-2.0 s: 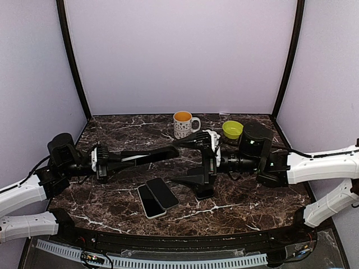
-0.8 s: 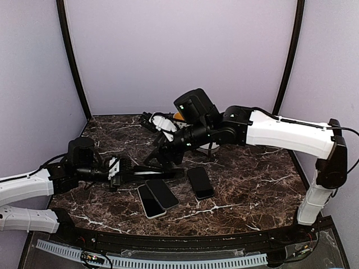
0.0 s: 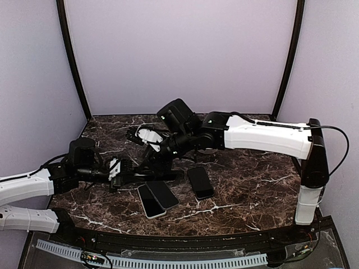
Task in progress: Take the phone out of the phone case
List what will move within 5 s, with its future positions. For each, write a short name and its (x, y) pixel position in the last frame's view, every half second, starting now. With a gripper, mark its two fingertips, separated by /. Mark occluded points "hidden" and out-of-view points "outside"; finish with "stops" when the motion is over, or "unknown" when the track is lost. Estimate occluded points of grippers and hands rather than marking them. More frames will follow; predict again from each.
silver-edged black phone: (158, 175) (158, 176) (158, 177) (158, 178) (157, 178) (157, 178) (156, 179) (156, 179) (155, 178) (155, 175) (155, 167)
black phone case: (158, 175) (158, 177) (158, 178) (158, 178) (157, 179) (157, 179) (156, 179) (156, 180) (155, 178) (155, 174) (156, 164)
robot's left gripper: (143, 176)/(143, 179) (143, 177)/(143, 179) (143, 178)/(143, 180) (143, 178)/(143, 181) (142, 178)/(142, 180) (142, 179)/(142, 181) (141, 180)/(142, 182) (141, 181)/(141, 183) (141, 179)/(141, 181) (140, 176)/(140, 178) (137, 167)/(137, 170)
robot's right gripper: (139, 172)/(143, 158) (139, 171)/(142, 159) (138, 173)/(141, 162) (139, 173)/(141, 165) (140, 173)/(142, 167) (140, 174)/(141, 169) (139, 176)/(140, 169) (138, 177)/(140, 171) (138, 175)/(139, 172) (138, 170)/(139, 167) (137, 156)/(139, 154)

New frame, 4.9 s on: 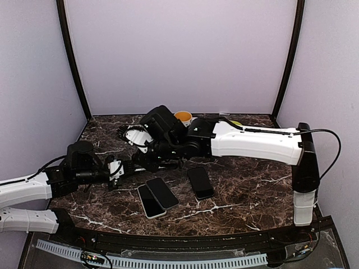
silver-edged black phone: (155, 168) (154, 164) (150, 161) (150, 159) (144, 149) (144, 147) (145, 147) (145, 147) (144, 144) (139, 135) (143, 141)
black phone case: (156, 165) (157, 159) (159, 151) (164, 149) (184, 143) (223, 141) (240, 154) (237, 162) stops
robot's left gripper: (137, 168)/(138, 170) (135, 164)/(135, 166) (133, 161)/(134, 164) (132, 160)/(133, 162) (130, 152)/(131, 154) (130, 151)/(131, 153) (130, 151)/(131, 153) (130, 151)/(131, 154) (131, 152)/(132, 154) (129, 139)/(130, 141) (130, 144)/(131, 144)
robot's right gripper: (137, 157)/(139, 155) (137, 150)/(138, 147) (140, 141)/(142, 138) (147, 138)/(149, 136) (170, 128)/(172, 127) (227, 117)/(229, 117) (242, 137)/(243, 137) (238, 145)/(240, 146) (241, 145)/(251, 146) (245, 131)/(261, 133) (247, 130)/(265, 135)

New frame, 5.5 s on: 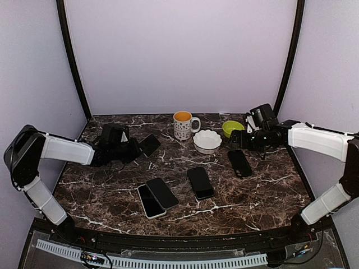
silver-edged black phone: (146, 147) (156, 147) (160, 149) (164, 150) (165, 153) stops
pink-edged phone in a dark case: (200, 183) (200, 183) (200, 183) (200, 183) (200, 183) (200, 183) (199, 182) (190, 165) (181, 150) (170, 147) (165, 142)
robot's left gripper: (144, 150)/(145, 149) (153, 151)/(154, 150) (155, 159)/(158, 155) (159, 161)/(166, 154) (158, 164)/(168, 157) (148, 161)/(161, 153) (141, 147)/(156, 143) (143, 146)/(156, 146) (149, 148)/(155, 144) (155, 146)/(157, 142) (155, 141)/(155, 140)
robot's right gripper: (229, 142)/(248, 145) (214, 162)/(234, 161) (202, 170)/(223, 166) (196, 180)/(217, 173) (192, 189)/(212, 180) (192, 189)/(210, 182) (194, 188)/(210, 180) (188, 175)/(203, 165) (179, 161)/(193, 150) (169, 161)/(182, 147) (163, 150)/(184, 133)

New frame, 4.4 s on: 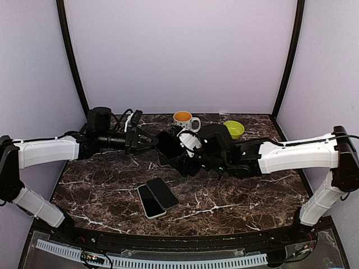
pink-edged phone in a dark case: (171, 147) (166, 145) (154, 117) (146, 95) (141, 88) (138, 91) (146, 117) (163, 155) (168, 174) (165, 175) (163, 177)
robot's left gripper: (154, 146)/(157, 142) (156, 142)/(156, 141) (136, 112)/(137, 112) (125, 93)/(125, 92) (118, 87)/(117, 86) (115, 85)/(114, 85) (117, 106)/(117, 115) (119, 127)/(119, 150) (129, 157)/(124, 179) (137, 182)/(131, 199) (138, 183)/(133, 196)
robot's right gripper: (169, 161)/(183, 147) (163, 156)/(183, 138) (176, 120)/(197, 114) (161, 116)/(173, 111) (156, 97)/(159, 96) (154, 92)/(154, 92) (166, 114)/(167, 113) (180, 157)/(180, 153) (183, 176)/(182, 172) (181, 173)/(180, 170) (178, 175)/(177, 172)

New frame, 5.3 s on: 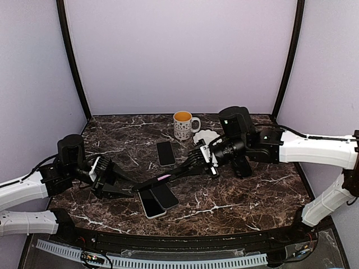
pink-edged phone in a dark case: (161, 178) (161, 179) (160, 179) (159, 180) (158, 181) (158, 181) (158, 183) (159, 185) (160, 189) (161, 192) (163, 191)
robot's left gripper: (138, 184)/(133, 196) (138, 185)/(134, 197) (140, 183)/(134, 198) (139, 185)/(135, 196) (139, 186)/(135, 196) (140, 185)/(137, 194) (141, 186)/(138, 194) (141, 187)/(139, 195) (143, 191)/(140, 199) (144, 195)/(141, 203) (145, 193)/(136, 212)
robot's right gripper: (177, 176)/(175, 172) (176, 177)/(175, 173) (176, 177)/(175, 173) (175, 179)/(174, 175) (174, 178)/(173, 174) (173, 177)/(172, 174) (174, 179)/(173, 176) (174, 182)/(173, 178) (175, 186)/(174, 183) (175, 189)/(174, 186) (174, 189)/(172, 186)

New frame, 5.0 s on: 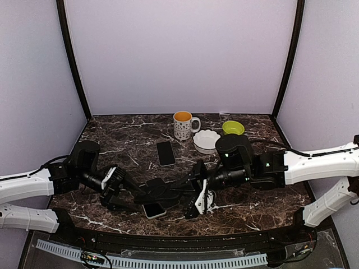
pink-edged phone in a dark case: (163, 192) (168, 173) (165, 171) (159, 162) (157, 134) (155, 132) (149, 154) (144, 162) (142, 167) (140, 168) (139, 170)
robot's left gripper: (145, 194)/(137, 211) (134, 178)/(129, 202) (133, 173)/(131, 195) (134, 174)/(132, 197) (114, 139)/(122, 158) (113, 154)/(114, 176) (122, 168)/(118, 187) (126, 176)/(122, 191) (127, 180)/(123, 191) (127, 183)/(124, 193) (127, 186)/(124, 194)
robot's right gripper: (174, 190)/(172, 187) (180, 175)/(180, 171) (185, 176)/(184, 172) (180, 165)/(180, 161) (176, 123)/(177, 120) (174, 136)/(173, 133) (169, 155)/(168, 152) (164, 161)/(162, 157) (162, 164)/(160, 161) (160, 166)/(158, 162) (160, 167)/(158, 164)

